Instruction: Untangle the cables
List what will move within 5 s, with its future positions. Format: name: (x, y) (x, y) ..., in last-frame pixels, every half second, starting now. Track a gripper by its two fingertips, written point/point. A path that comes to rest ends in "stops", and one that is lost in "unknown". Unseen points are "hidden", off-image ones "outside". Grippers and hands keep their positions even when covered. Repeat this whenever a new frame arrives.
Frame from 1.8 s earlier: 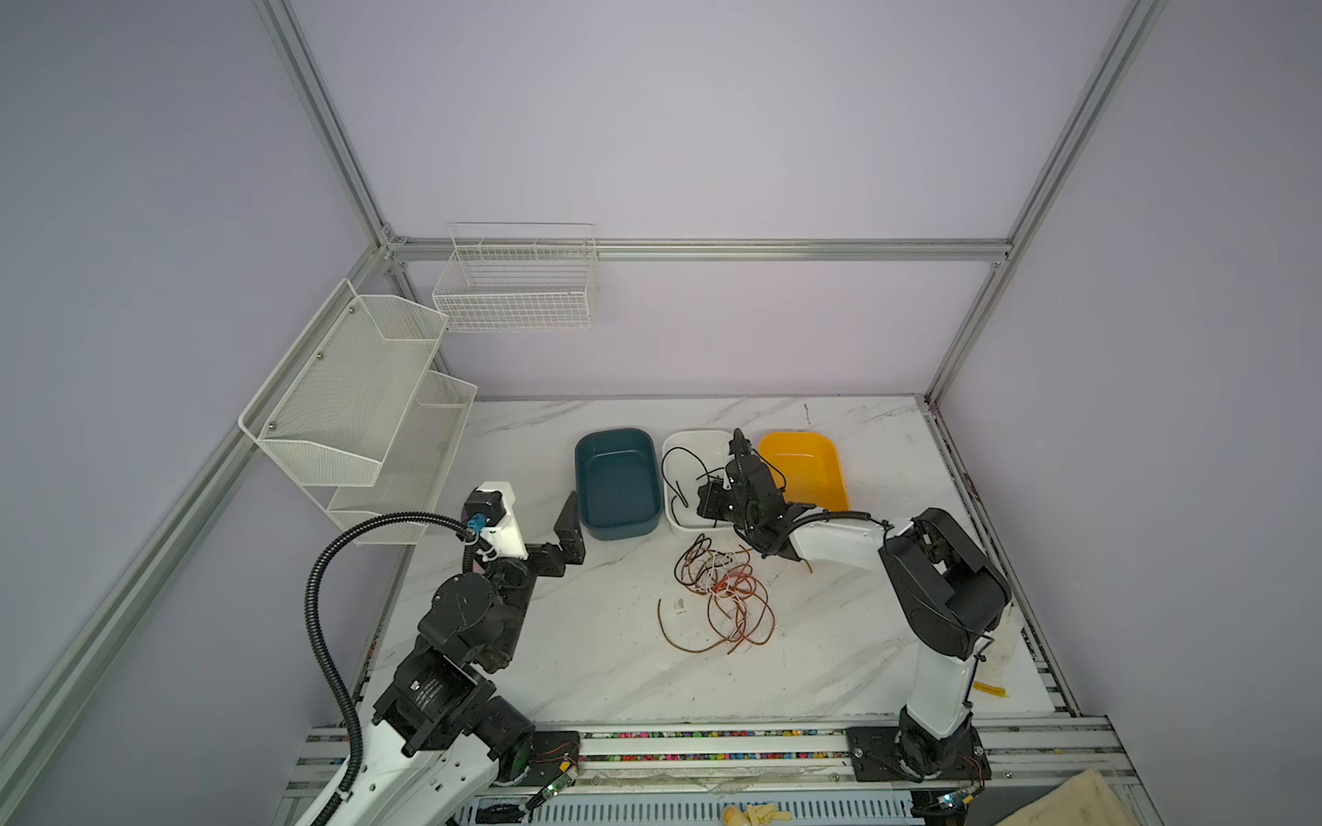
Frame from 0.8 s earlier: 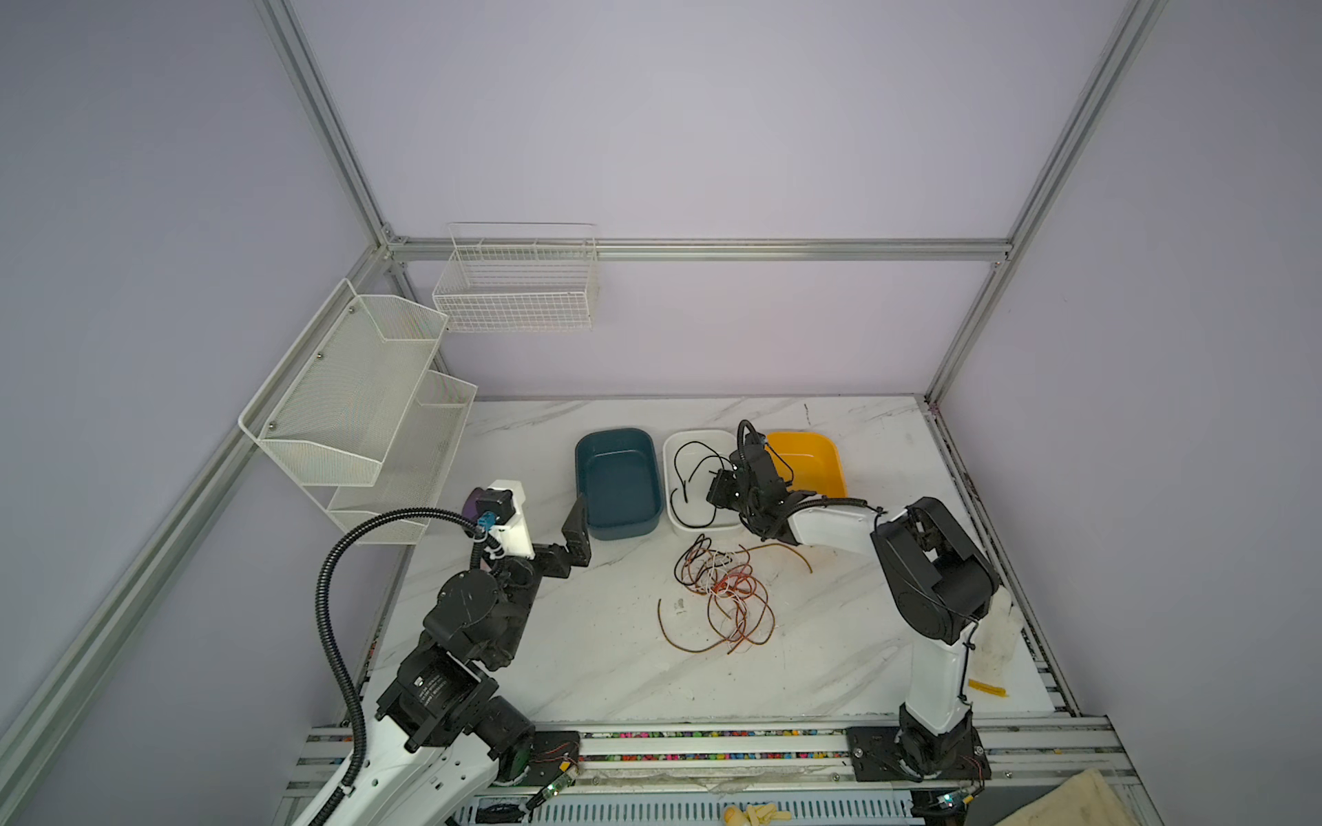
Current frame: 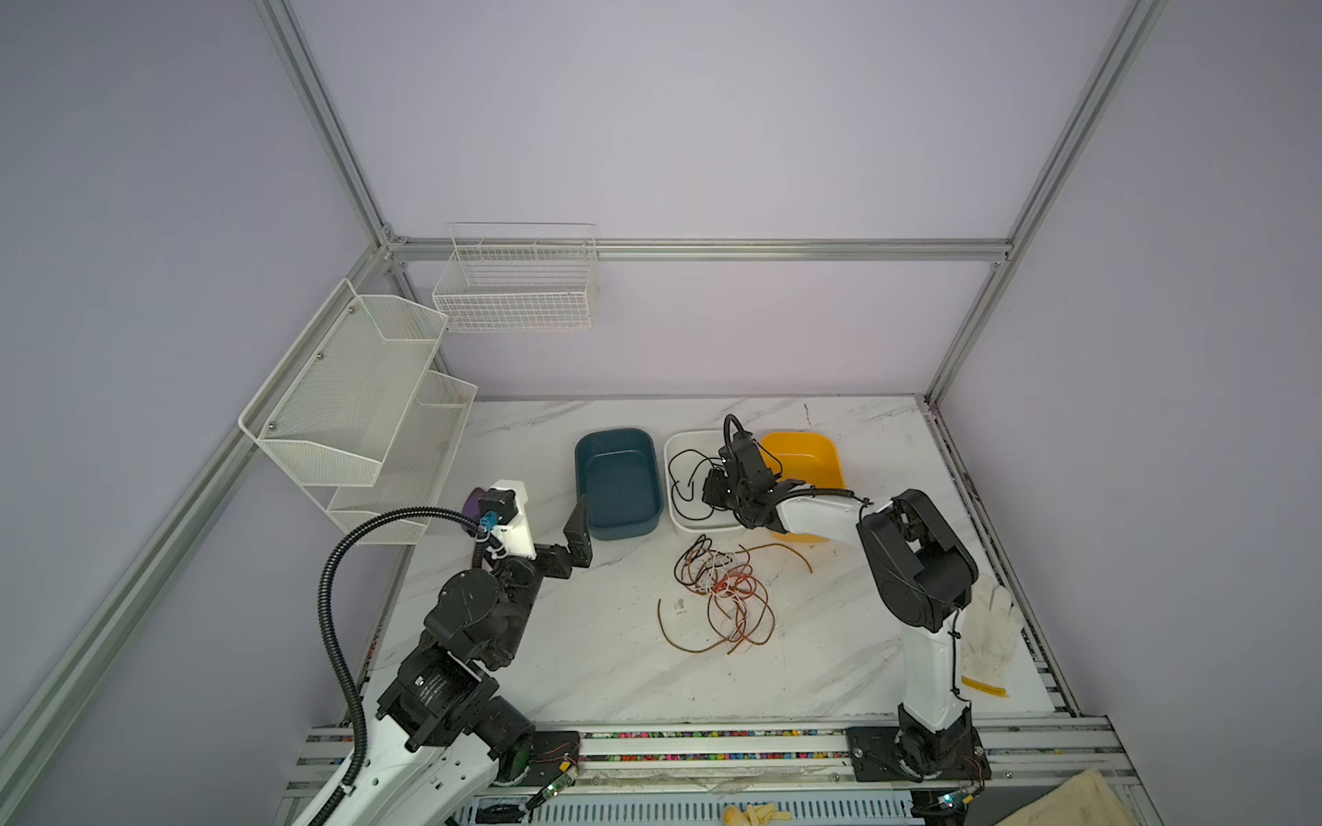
robot's left gripper: (521, 490)/(588, 497) (522, 490)/(589, 497) (539, 491)/(603, 502) (614, 524)/(666, 551) (647, 551)/(693, 581) (673, 561)/(705, 581) (675, 559)/(699, 571) (676, 561)/(690, 566) stops
robot's right gripper: (707, 483)/(713, 485) (711, 464)/(729, 468) (729, 496)/(751, 497) (763, 511)/(802, 506) (802, 507)/(853, 502) (817, 511)/(870, 506) stops

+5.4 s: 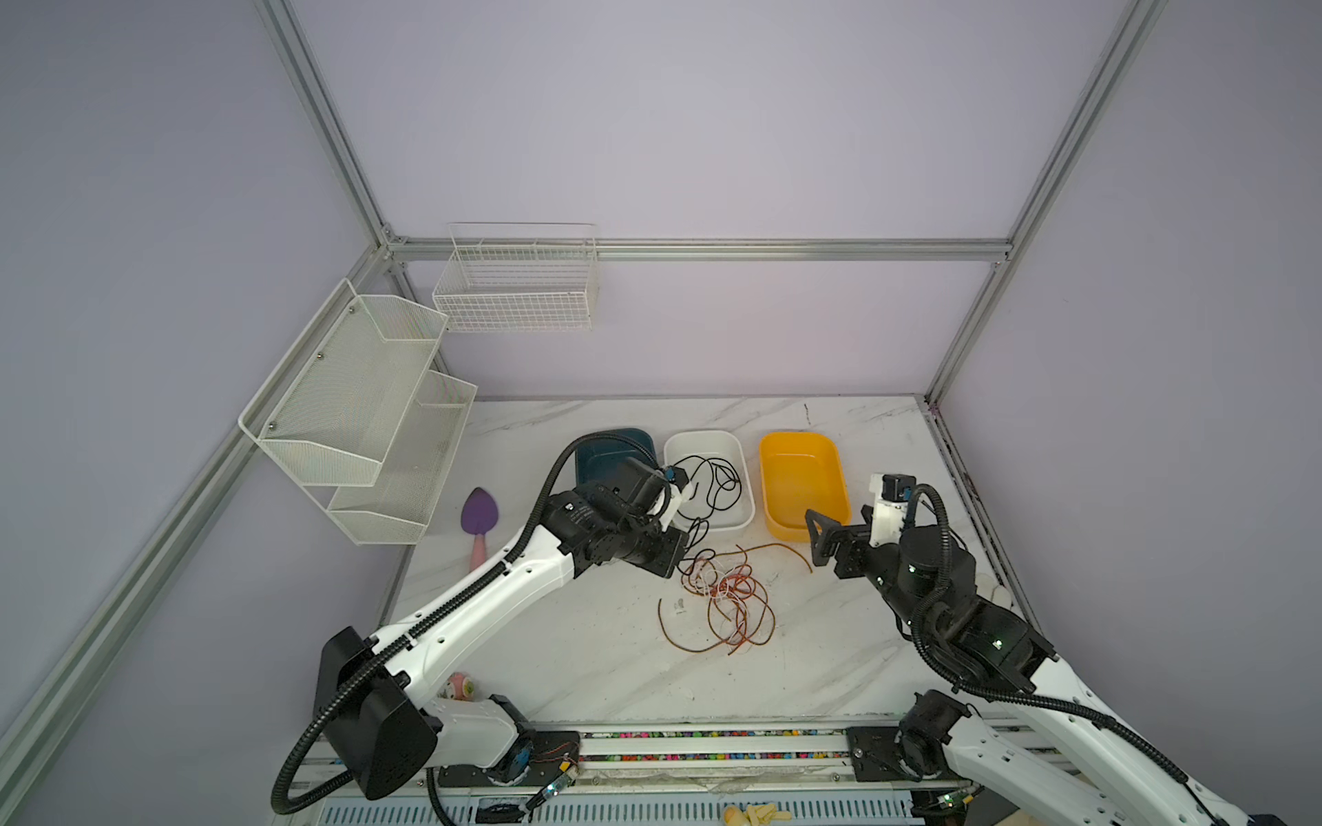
black cable: (696, 543) (702, 518) (717, 496) (731, 456) (742, 441) (749, 432) (752, 432) (755, 432) (748, 423) (737, 413) (726, 423)
thin white cable: (713, 570) (715, 566) (725, 559) (737, 543) (748, 533) (754, 528) (754, 531) (754, 534) (752, 547) (749, 563) (749, 574)
robot's left gripper: (682, 555)/(683, 556) (689, 533)/(691, 533) (710, 513)/(712, 513) (719, 459)/(720, 459) (733, 437)/(735, 437) (737, 432)/(738, 432) (738, 434)/(739, 434) (738, 434)/(739, 434) (732, 430)/(733, 431) (711, 421)/(712, 422) (712, 425)/(713, 426)
robot's right gripper: (808, 513)/(861, 509) (805, 515)/(857, 510) (798, 518)/(850, 511) (782, 530)/(832, 517) (772, 550)/(810, 523) (741, 542)/(777, 518) (737, 532)/(762, 518) (737, 529)/(752, 522) (745, 542)/(746, 541) (744, 566)/(745, 566) (749, 569)/(750, 568)

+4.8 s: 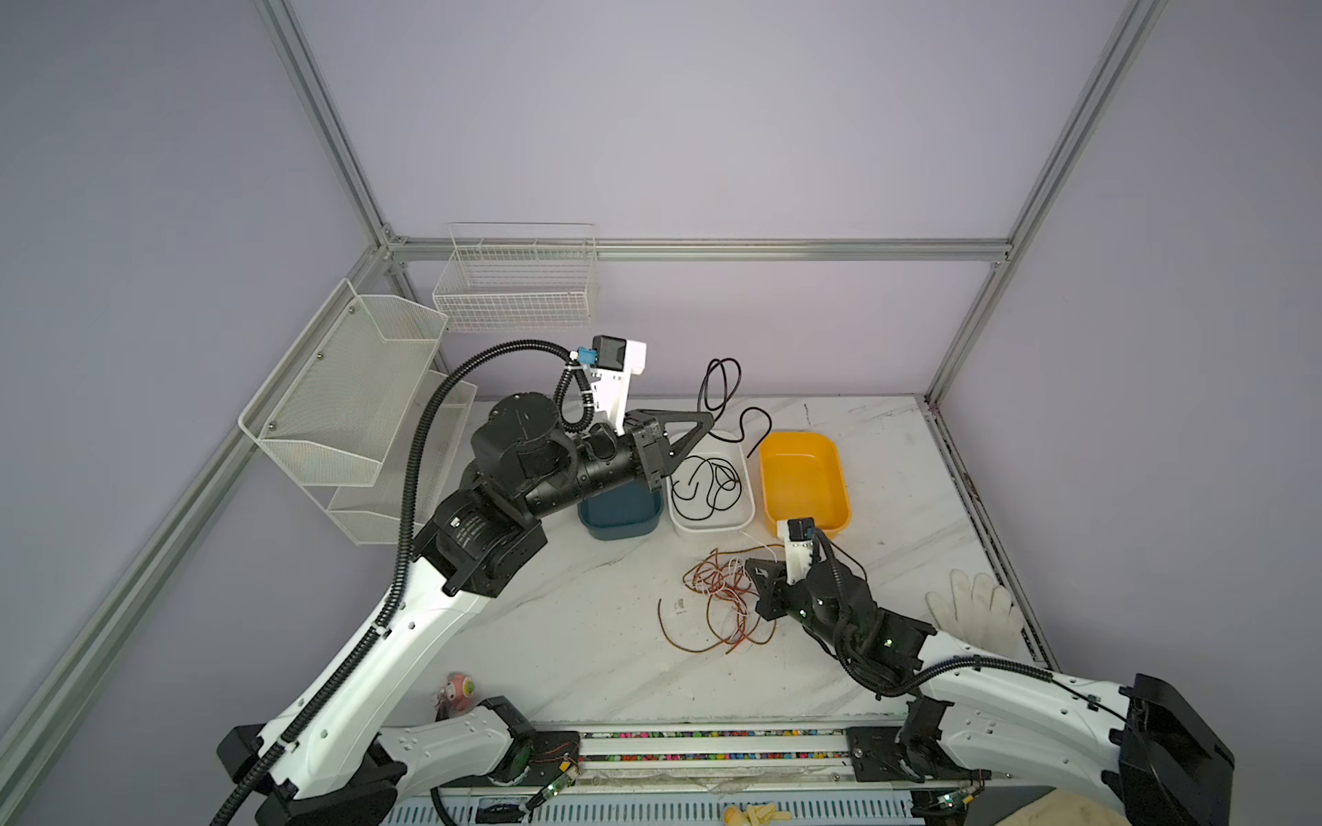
black cable: (731, 407) (719, 448) (717, 481) (717, 490) stops
thin white cable: (748, 572) (752, 578) (758, 578) (758, 578) (760, 578) (765, 571) (770, 547) (775, 502) (764, 472) (724, 460) (671, 453)
robot's left gripper: (710, 419)/(712, 419) (715, 444)/(716, 444) (718, 480)/(719, 480) (710, 505)/(712, 505) (700, 505)/(716, 508) (690, 484)/(716, 489) (656, 468)/(696, 480) (609, 516)/(660, 537) (564, 510)/(623, 522) (519, 537)/(582, 540) (510, 532)/(574, 532)
robot's right gripper: (747, 564)/(748, 564) (753, 575)/(755, 575) (759, 576)/(760, 575) (760, 575)/(761, 575) (762, 575)/(763, 575) (764, 575)/(766, 575) (762, 554)/(763, 553) (766, 500)/(767, 500) (761, 469)/(762, 469) (725, 467)/(727, 466) (664, 452)/(665, 451)

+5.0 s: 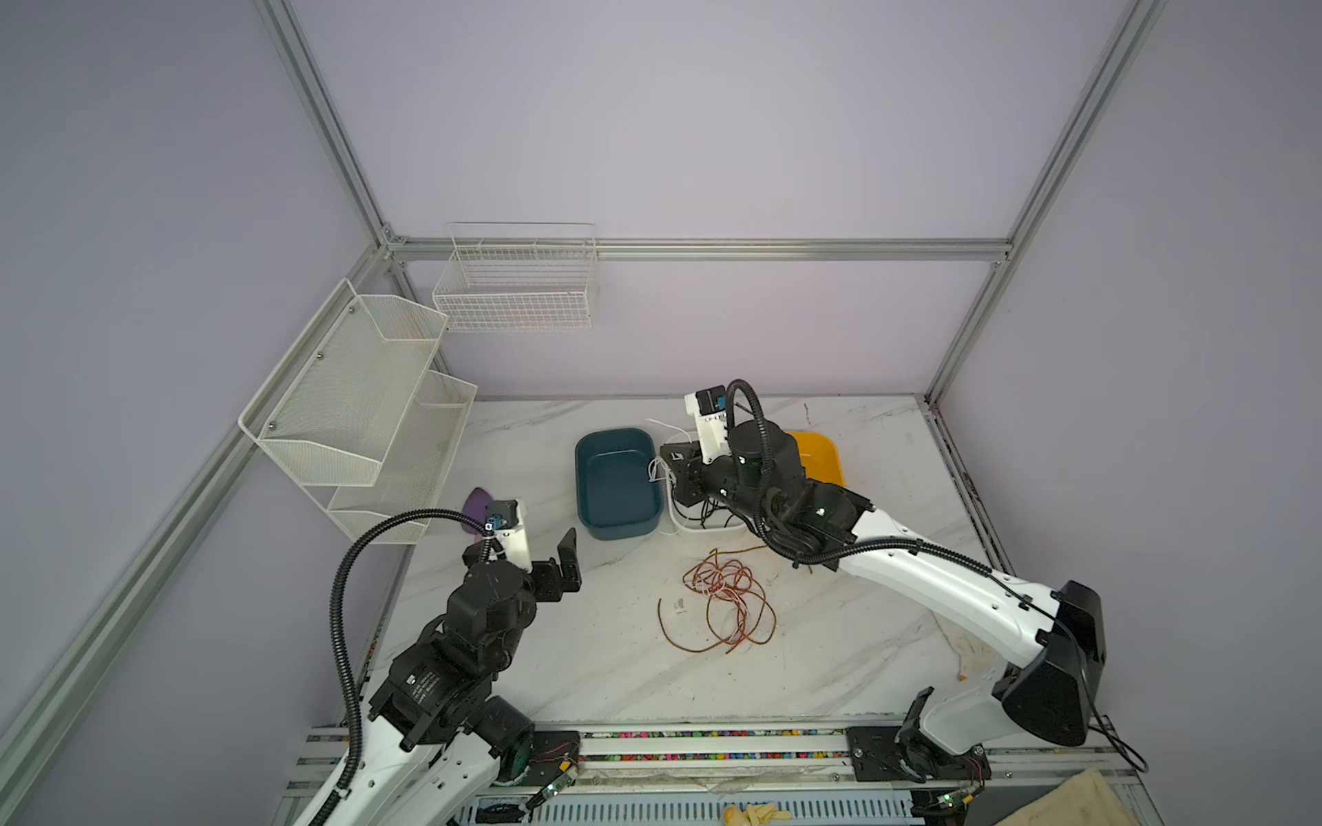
thin white cable: (667, 452) (639, 461) (621, 470) (612, 480) (616, 495) (621, 506) stops
robot's left gripper: (510, 532)/(574, 531) (508, 533)/(572, 531) (508, 532)/(572, 531) (508, 533)/(573, 532) (512, 533)/(576, 532) (516, 532)/(580, 533) (526, 533)/(588, 537) (540, 535)/(600, 542) stops
robot's right gripper: (660, 451)/(661, 450) (611, 440)/(612, 439) (601, 454)/(602, 453) (609, 484)/(610, 484) (612, 486)/(618, 484) (599, 474)/(642, 461) (669, 449)/(718, 442) (713, 483)/(754, 487) (739, 577)/(768, 577) (741, 611)/(763, 609) (725, 608)/(748, 603)

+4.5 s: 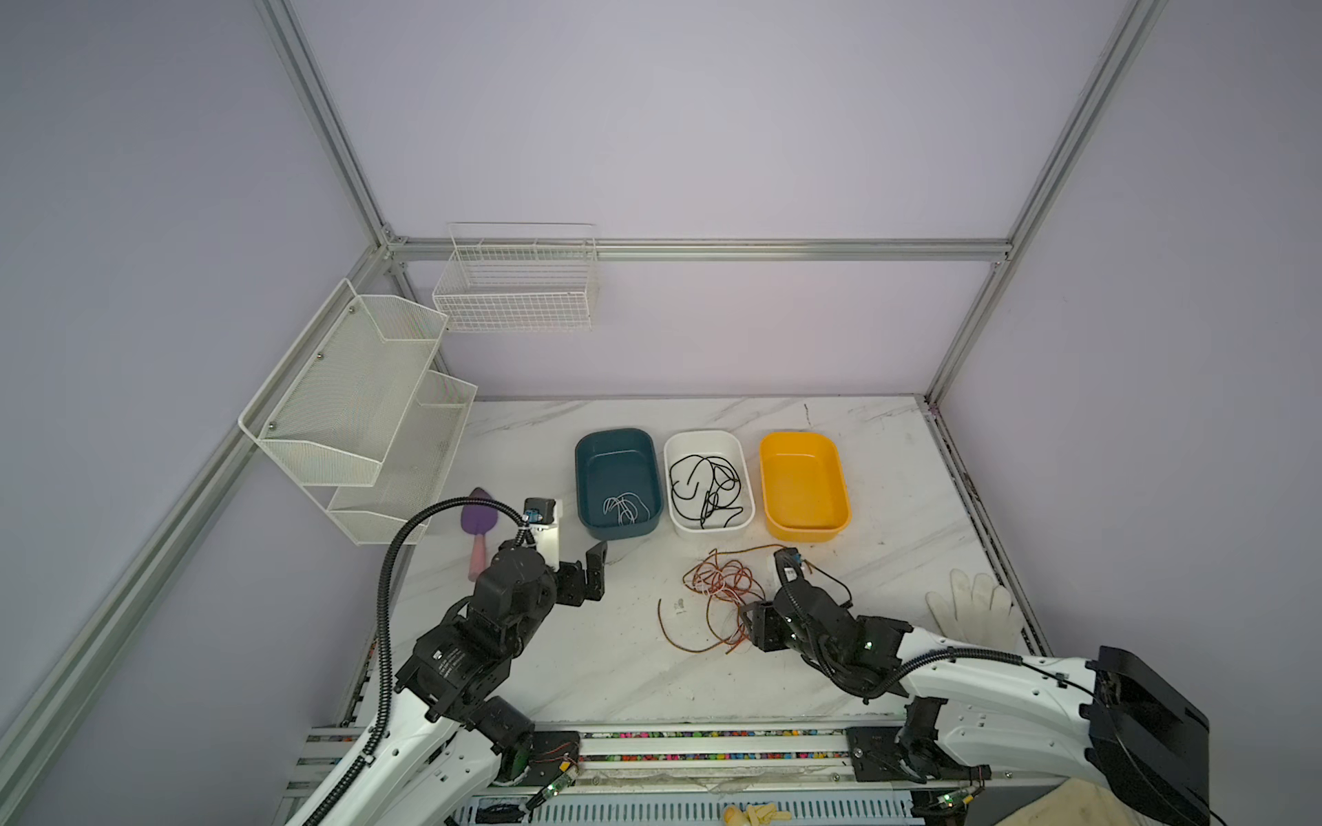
red cable: (727, 599) (727, 599) (727, 599) (726, 598) (725, 597) (717, 605) (704, 599) (698, 595) (696, 595) (693, 599) (689, 605)
robot's left gripper: (547, 536)/(606, 545) (548, 536)/(607, 545) (549, 537)/(607, 546) (549, 537)/(608, 546) (550, 537)/(608, 546) (551, 537)/(609, 547) (574, 545)/(628, 560) (635, 566)/(674, 579) (660, 585)/(686, 594) (667, 591)/(683, 596) (673, 594)/(679, 596)
robot's right gripper: (741, 611)/(763, 609) (725, 608)/(748, 603) (728, 605)/(747, 601) (733, 607)/(743, 605) (734, 599)/(736, 598) (733, 576)/(734, 575) (720, 557)/(721, 556) (713, 560)/(714, 560) stops

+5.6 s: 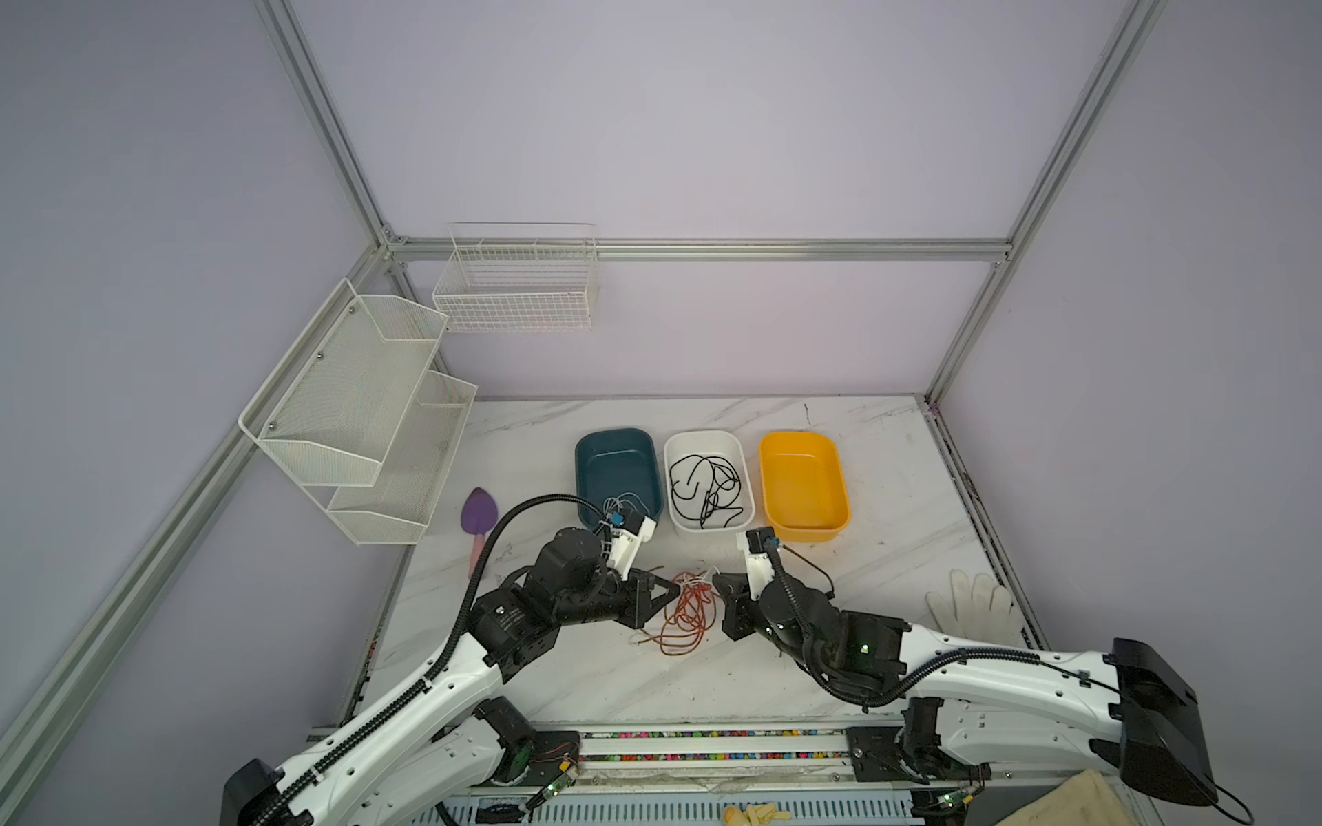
robot's left gripper: (677, 590)/(679, 590) (682, 558)/(683, 558) (685, 552)/(686, 552) (687, 553)/(688, 553) (687, 552)/(688, 552) (684, 552)/(685, 552) (680, 560)/(681, 561) (687, 560)/(689, 560) (686, 561)/(687, 561) (686, 563)/(687, 563) (674, 565)/(675, 565)
robot's right gripper: (714, 579)/(715, 578) (714, 597)/(716, 597) (717, 588)/(733, 584) (709, 600)/(732, 588) (681, 603)/(702, 589) (692, 589)/(696, 587) (710, 594)/(715, 592) (678, 610)/(693, 598) (680, 589)/(691, 585) (688, 583)/(691, 582) (712, 589)/(713, 588)

